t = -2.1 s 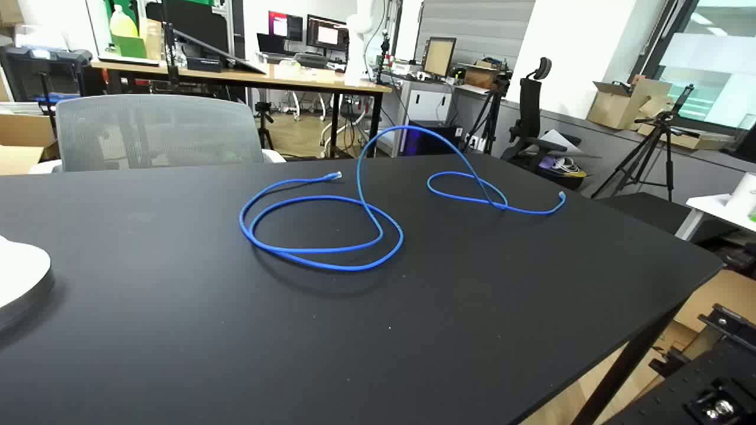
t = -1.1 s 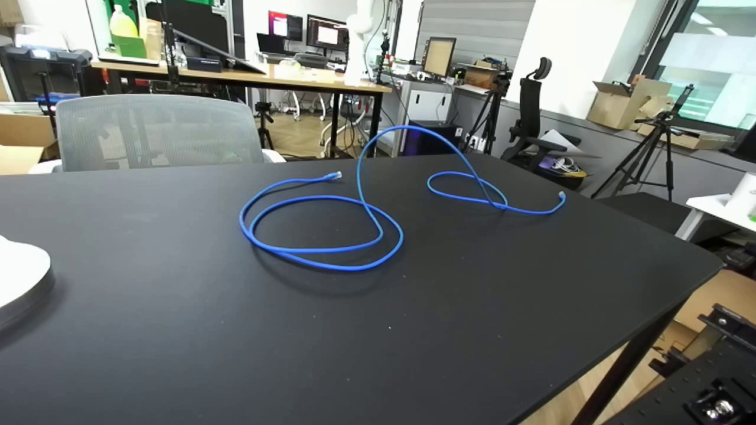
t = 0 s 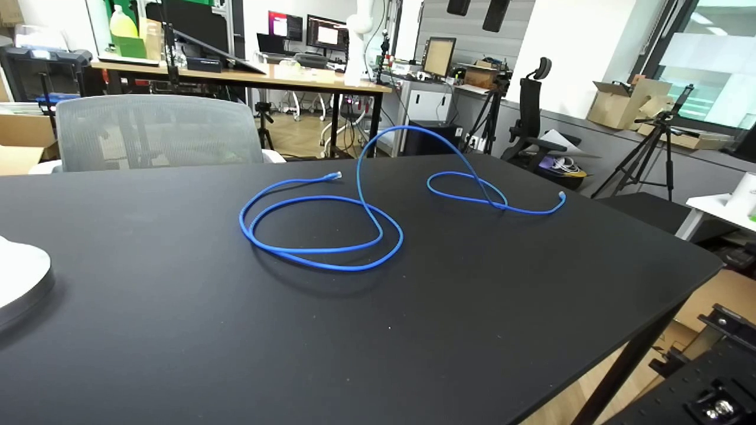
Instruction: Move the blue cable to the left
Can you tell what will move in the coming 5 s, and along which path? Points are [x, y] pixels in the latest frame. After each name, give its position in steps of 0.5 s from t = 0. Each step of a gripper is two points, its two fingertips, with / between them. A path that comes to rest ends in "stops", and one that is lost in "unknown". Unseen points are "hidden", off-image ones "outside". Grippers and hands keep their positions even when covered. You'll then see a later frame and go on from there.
blue ethernet cable: [385, 208] [385, 208] [385, 208] [385, 208] [385, 208] [384, 207] [382, 205] [377, 201] [372, 201] [368, 212] [366, 219]
gripper: [488, 28]/[458, 13] [498, 36]/[473, 34] [528, 91]/[502, 98] [480, 104]/[454, 111] [448, 114]/[423, 121] [440, 134]/[426, 139] [432, 133]/[430, 133] [423, 98]/[421, 97] [405, 75]/[401, 75] [364, 96]/[359, 95] [343, 120]/[339, 119]

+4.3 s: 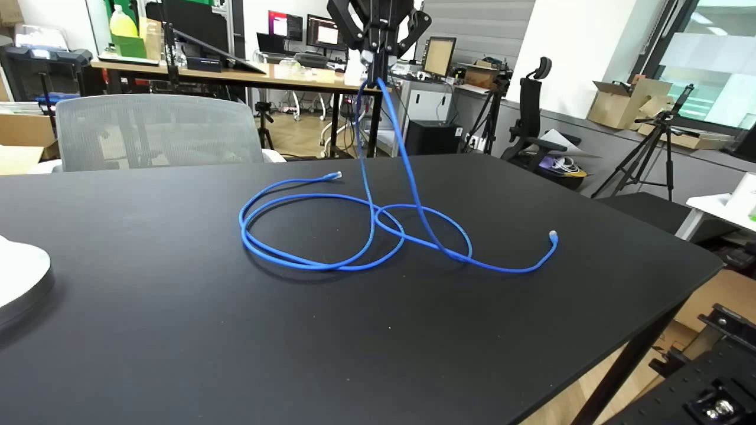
blue ethernet cable: [369, 210] [367, 217] [365, 224] [364, 230] stops
gripper: [379, 88]/[374, 87] [346, 114]/[342, 113] [342, 127]/[333, 124] [354, 115]/[314, 106] [415, 101]/[359, 102] [461, 134]/[411, 138] [497, 181]/[449, 179] [508, 194]/[460, 191] [511, 201]/[464, 199] [515, 217]/[469, 217] [504, 219]/[460, 220]

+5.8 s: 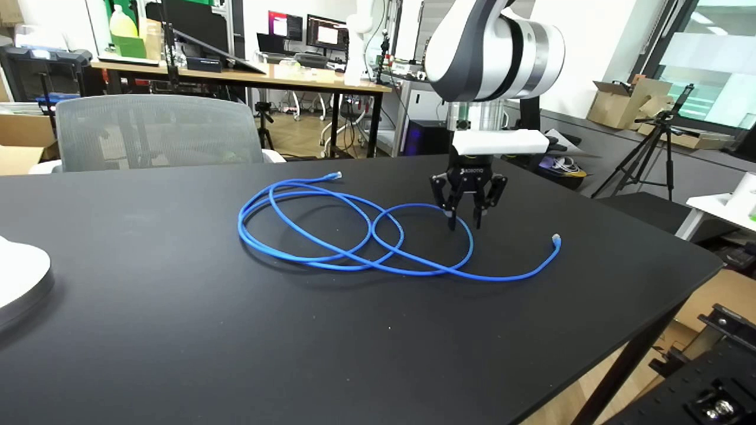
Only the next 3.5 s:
blue ethernet cable: [360, 233] [357, 232] [351, 229] [345, 226] [338, 223] [334, 221] [328, 225] [323, 230]
gripper: [476, 226]/[453, 227] [462, 227]/[459, 227] [444, 198]/[441, 198] [421, 165]/[418, 165] [400, 169]/[397, 169] [392, 166]/[389, 166] [375, 174]/[372, 175] [362, 186]/[350, 188]

